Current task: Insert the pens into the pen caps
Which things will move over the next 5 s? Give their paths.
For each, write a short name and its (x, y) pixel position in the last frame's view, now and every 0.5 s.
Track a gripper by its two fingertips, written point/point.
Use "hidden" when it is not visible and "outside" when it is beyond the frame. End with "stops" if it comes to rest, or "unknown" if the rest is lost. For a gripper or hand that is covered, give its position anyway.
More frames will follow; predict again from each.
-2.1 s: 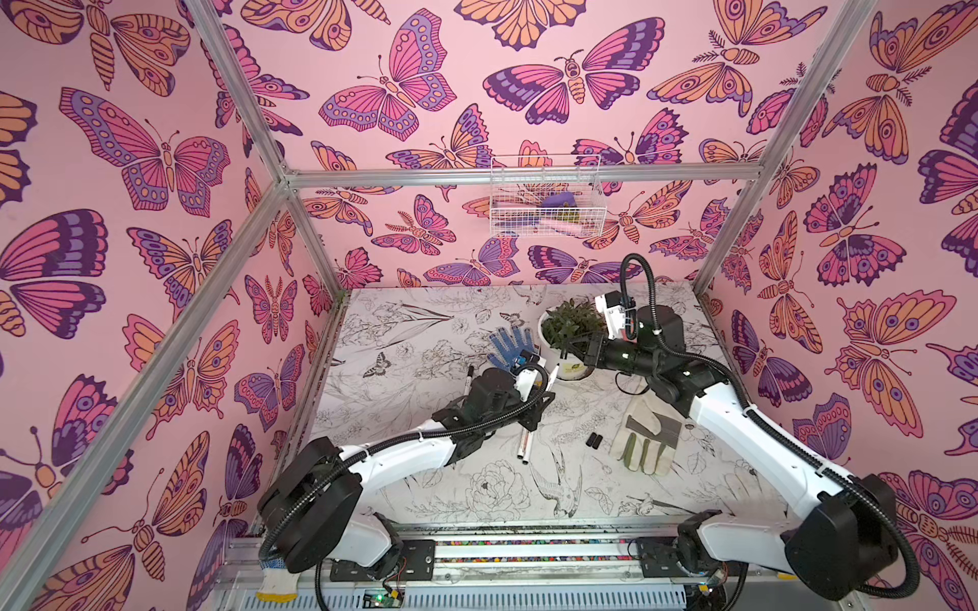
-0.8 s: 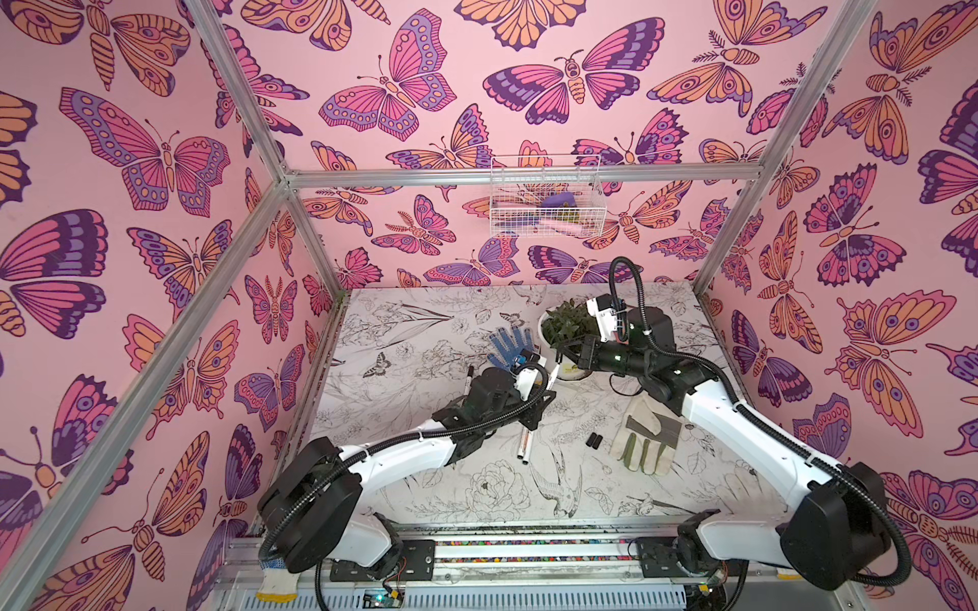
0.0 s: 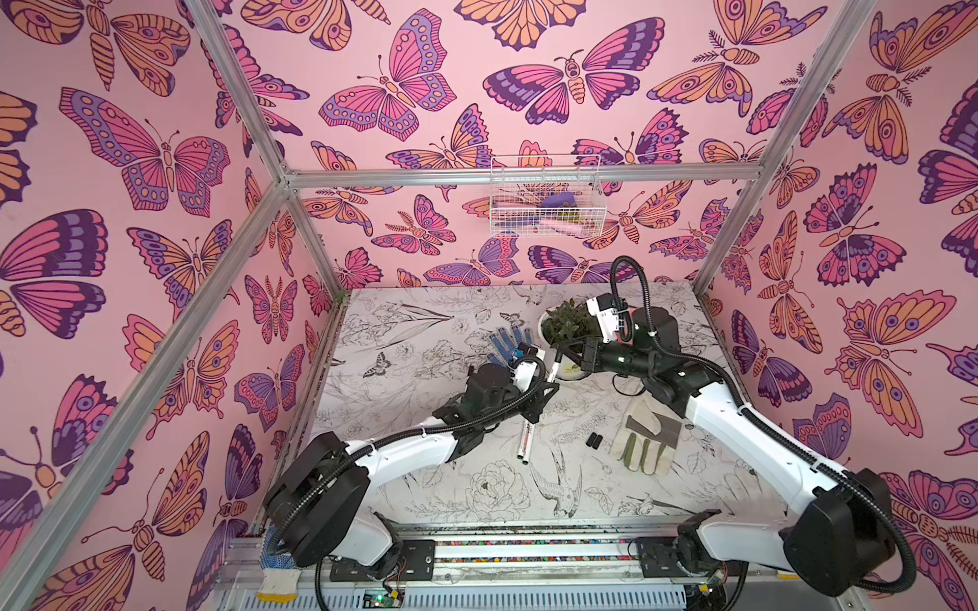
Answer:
white pen: (553, 373) (553, 368) (552, 372) (550, 370) (549, 371) (549, 370) (547, 366) (540, 361) (537, 353) stops
black pen cap: (558, 354) (556, 350) (556, 355) (555, 355) (553, 356) (552, 353) (550, 349) (543, 347) (539, 338) stops
left gripper: (547, 382)/(559, 386) (549, 373)/(562, 377) (547, 376)/(560, 382) (545, 374)/(556, 379) (545, 371)/(557, 376) (547, 370)/(559, 375) (545, 372)/(557, 377) (535, 371)/(545, 377) (535, 361)/(546, 368) stops
right gripper: (558, 347)/(559, 354) (555, 341)/(556, 350) (553, 347)/(555, 356) (553, 360)/(555, 371) (551, 356)/(553, 367) (546, 349)/(548, 358) (544, 341)/(547, 350) (537, 342)/(540, 349) (530, 331)/(534, 340) stops

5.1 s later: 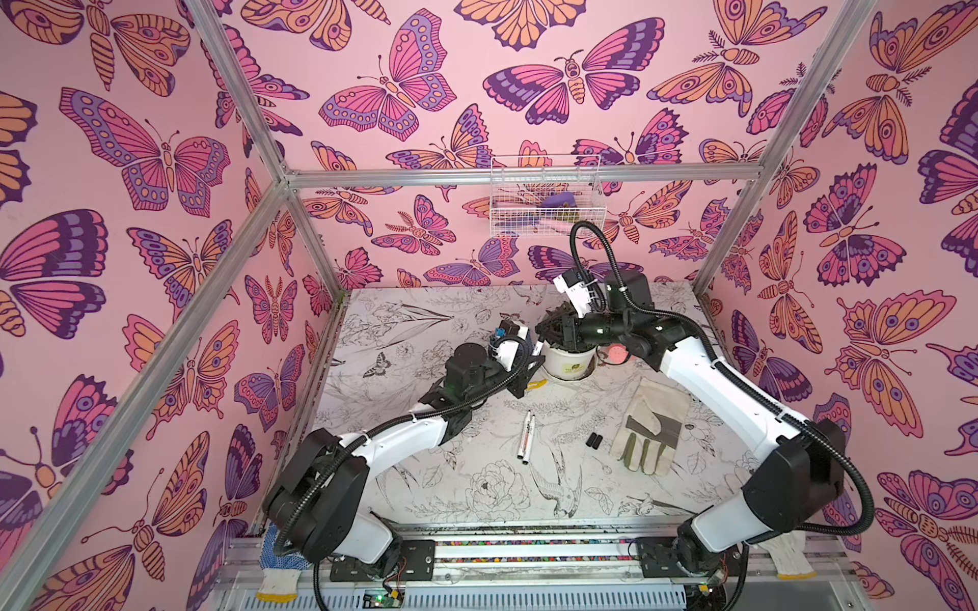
white pen: (538, 350) (541, 360) (533, 348) (533, 342) (532, 344) (531, 348) (528, 355) (505, 369) (489, 390) stops
black pen cap: (541, 336) (546, 347) (536, 335) hidden hidden hidden (536, 342) (509, 352) hidden hidden hidden
left gripper: (533, 356)/(544, 360) (536, 368)/(547, 373) (530, 354)/(541, 359) (532, 349)/(542, 353) (530, 350)/(541, 355) (528, 353)/(539, 357) (526, 357)/(538, 361) (502, 366)/(513, 368) (487, 393)/(498, 394) stops
right gripper: (536, 328)/(539, 338) (539, 341)/(542, 348) (530, 331)/(533, 339) (533, 327)/(536, 336) (532, 331)/(535, 339) (533, 334)/(536, 343) (534, 337)/(539, 347) (549, 338)/(553, 347) (556, 340)/(557, 349) stops

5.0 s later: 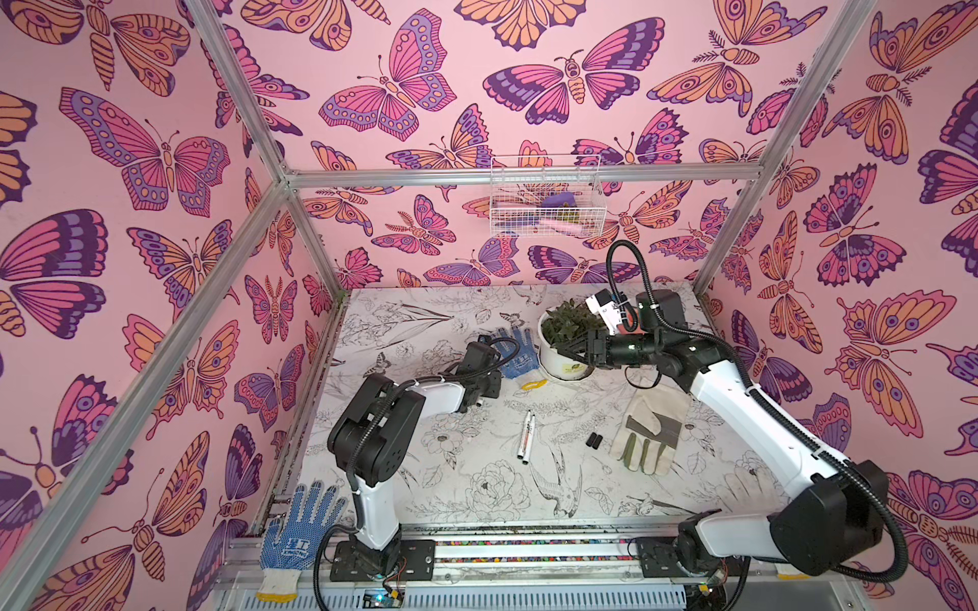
white pen: (483, 391) (484, 392) (485, 394) (493, 387) (505, 376) (509, 375) (510, 376) (511, 377) (512, 381) (499, 385) (482, 387)
black pen cap: hidden hidden hidden hidden (520, 364) (519, 363) (518, 362) (519, 361) (520, 360) (507, 362) (489, 365)
left gripper: (483, 394)/(495, 396) (484, 395)/(496, 397) (485, 397)/(498, 398) (492, 388)/(504, 391) (502, 374)/(513, 378) (506, 371)/(516, 376) (507, 371)/(518, 376) (509, 368)/(517, 382) (505, 372)/(502, 396) (489, 379)/(483, 404) (472, 383)/(472, 406)
right gripper: (556, 345)/(558, 354) (557, 348)/(558, 357) (557, 352)/(559, 359) (545, 355)/(548, 363) (524, 360)/(528, 366) (517, 358)/(521, 365) (513, 356)/(518, 364) (515, 354)/(520, 362) (516, 355)/(521, 361) (503, 358)/(509, 364) (485, 362)/(493, 368)

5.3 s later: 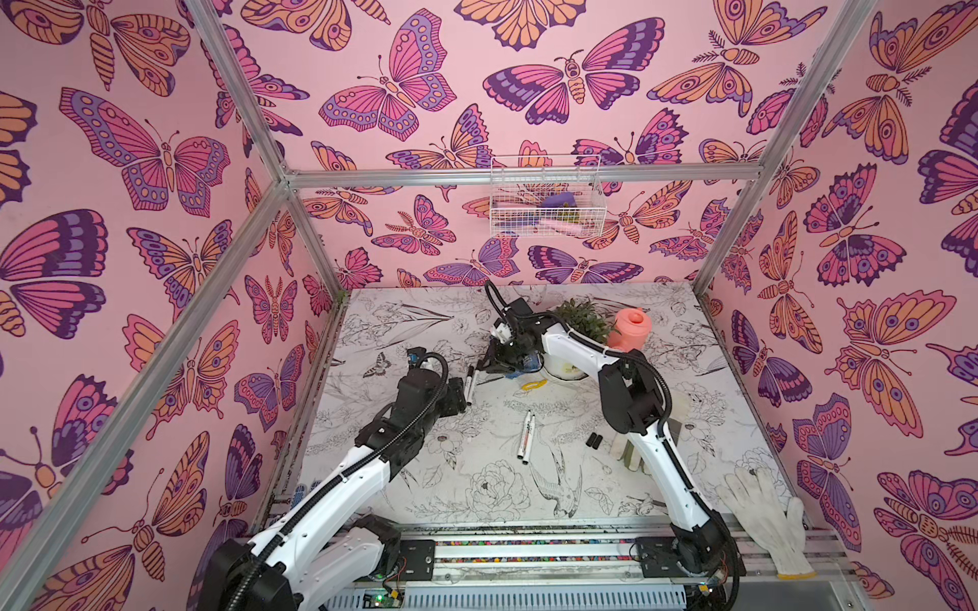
white pen: (523, 435) (523, 435) (523, 435) (522, 435) hidden hidden hidden (546, 374) (547, 372) stops
left gripper: (462, 385)/(465, 408) (491, 400)/(489, 422) (520, 419)/(514, 441) (530, 429)/(521, 451) (528, 431)/(517, 452) (530, 423)/(520, 445) (535, 399)/(535, 412) (540, 377)/(549, 381) (542, 373)/(551, 377) stops
right gripper: (475, 364)/(483, 370) (497, 354)/(508, 361) (531, 349)/(537, 357) (551, 354)/(558, 361) (556, 352)/(562, 359) (561, 349)/(566, 357) (555, 349)/(560, 357) (548, 349)/(553, 359) stops

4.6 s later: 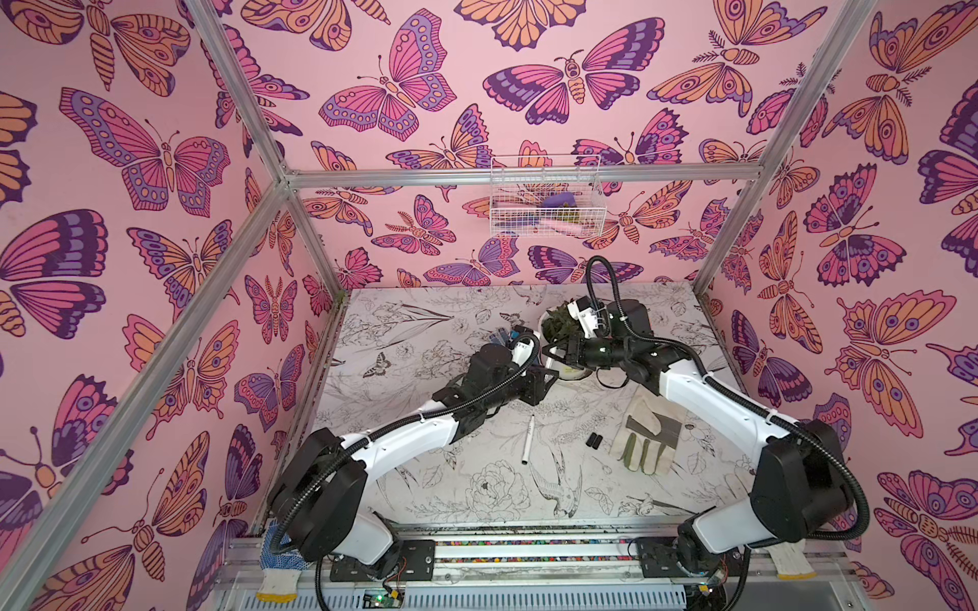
white pen: (547, 368) (544, 365) (524, 369) hidden hidden hidden hidden hidden hidden hidden (526, 370)
black pen cap: (591, 440) (591, 440) (591, 440) (591, 440) (592, 440) (593, 441) (601, 444) (605, 445) (605, 445) (607, 446) (608, 422)
left gripper: (546, 370)/(558, 374) (542, 368)/(555, 373) (521, 375)/(531, 378) (509, 377)/(518, 381) (506, 377)/(515, 382) (506, 377)/(515, 382) (506, 377)/(515, 382) (507, 379)/(516, 383) (509, 380)/(518, 385) (509, 380)/(518, 385) (521, 379)/(532, 382)
right gripper: (542, 348)/(552, 359) (542, 350)/(552, 360) (582, 411)/(587, 422) (594, 436)/(599, 447) (590, 439)/(598, 446) (591, 440)/(599, 446) (596, 441)/(606, 446) (599, 441)/(610, 446) (601, 435)/(610, 441) (602, 441)/(611, 446) (605, 420)/(613, 423)

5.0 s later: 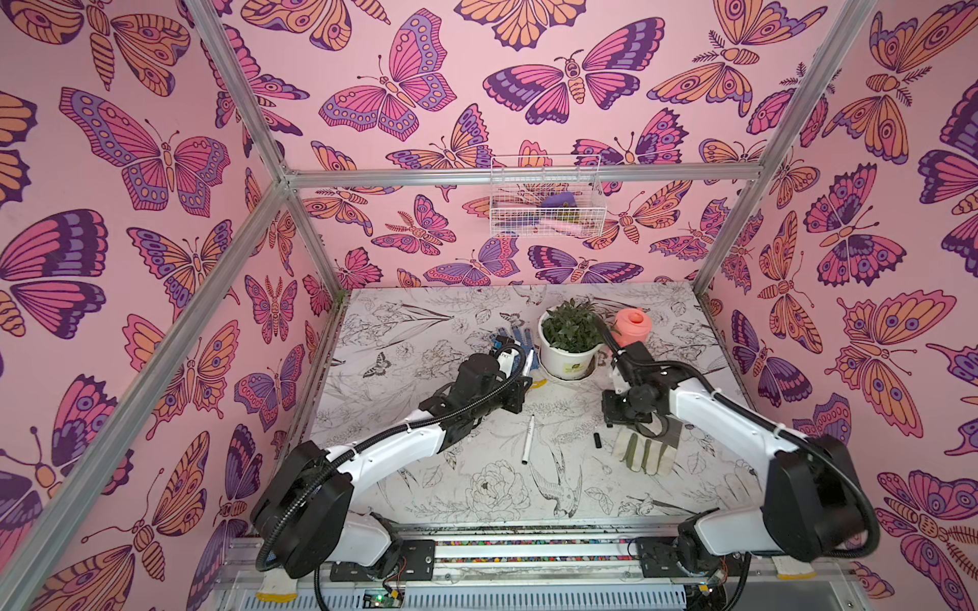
white pen: (526, 370) (549, 375) (550, 373) (549, 372) (548, 370) (548, 364) stops
black pen cap: (608, 422) (582, 353) (567, 348) (561, 349) (556, 349) stops
left gripper: (521, 379)/(532, 382) (543, 383)/(553, 388) (544, 382)/(555, 386) (544, 380)/(556, 384) (544, 376)/(556, 380) (544, 367)/(556, 371) (542, 358)/(554, 360) (539, 357)/(550, 355) (538, 362)/(550, 360) stops
right gripper: (605, 420)/(613, 423) (580, 349)/(582, 358) (566, 344)/(567, 353) (560, 344)/(561, 353) (554, 343)/(556, 352) (553, 339)/(554, 348) (552, 343)/(554, 353) (549, 342)/(552, 353) (542, 327)/(546, 338) (544, 328)/(547, 339) (550, 331)/(553, 342)

